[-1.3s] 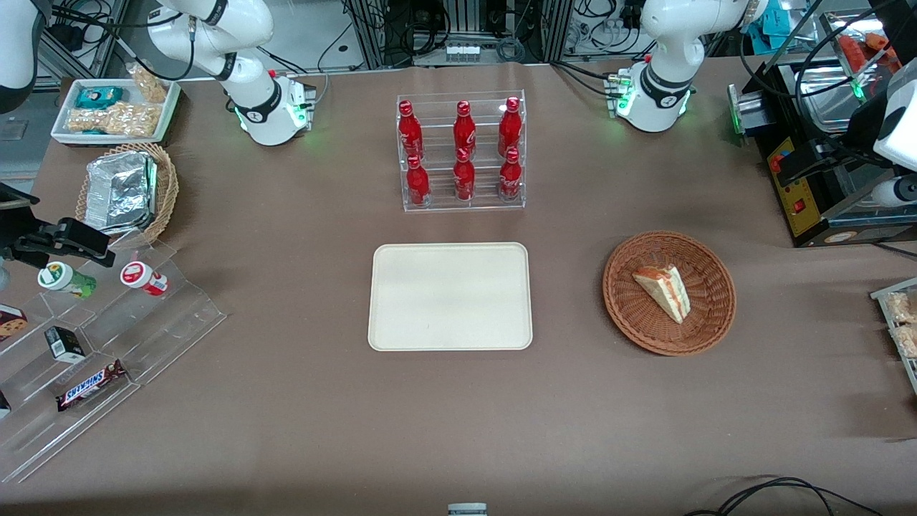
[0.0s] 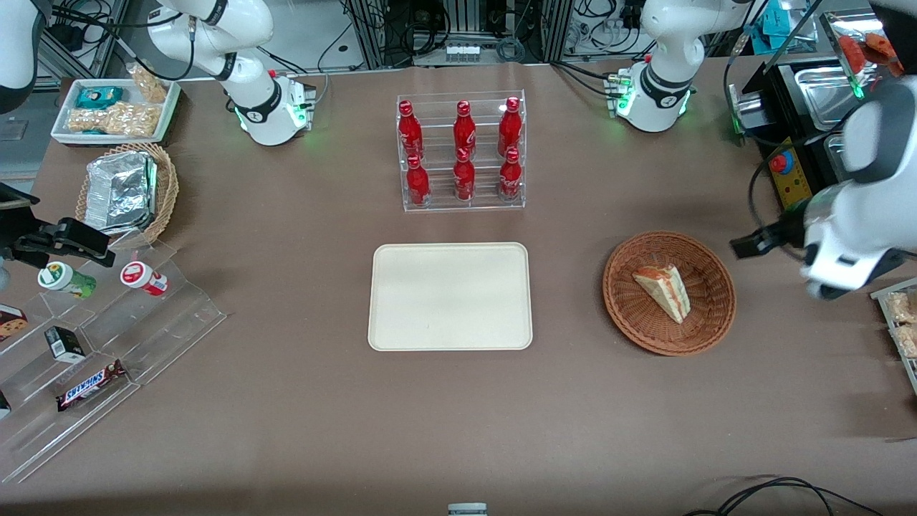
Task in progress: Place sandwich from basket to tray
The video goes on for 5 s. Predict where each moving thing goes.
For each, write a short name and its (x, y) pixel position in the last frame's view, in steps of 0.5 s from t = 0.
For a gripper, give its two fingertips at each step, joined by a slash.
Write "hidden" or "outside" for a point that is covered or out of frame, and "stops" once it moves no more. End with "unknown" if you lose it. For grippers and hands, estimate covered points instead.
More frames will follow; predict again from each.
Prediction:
triangular sandwich: (663, 291) (663, 291) (663, 291) (663, 291) (665, 292) (648, 290) (570, 284) (477, 285) (452, 293) (458, 295) (463, 297)
gripper: (734, 246)/(778, 222) (674, 279)/(705, 251) (661, 281)/(689, 252) (654, 287)/(677, 258) (654, 284)/(672, 262) (665, 275)/(669, 269) (562, 255)/(568, 253) (471, 255)/(477, 253) (448, 272)/(456, 270) (456, 270)/(465, 268) (455, 287)/(478, 278)

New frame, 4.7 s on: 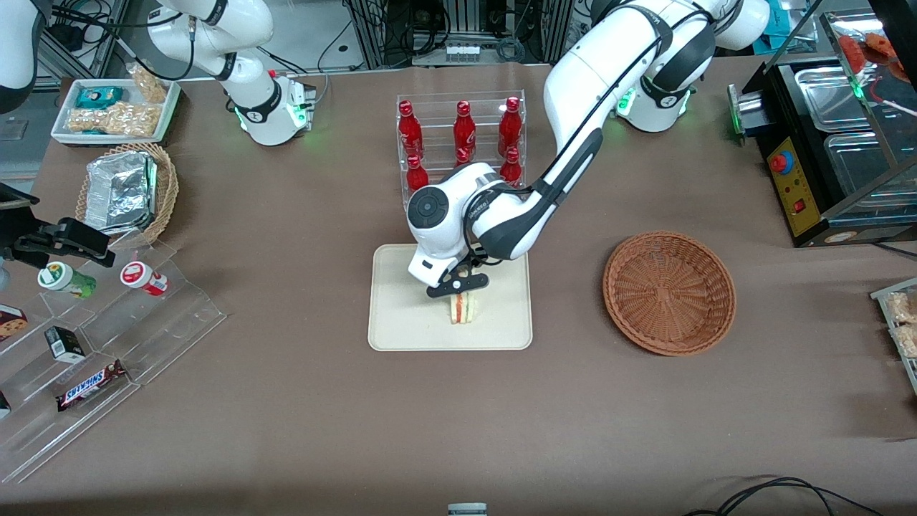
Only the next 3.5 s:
gripper: (456, 274)/(469, 271) (455, 294)/(488, 279) (508, 287)/(551, 264) (692, 246)/(743, 224) (784, 234)/(836, 215) (778, 201)/(835, 183) (772, 186)/(828, 168) (777, 193)/(835, 179)

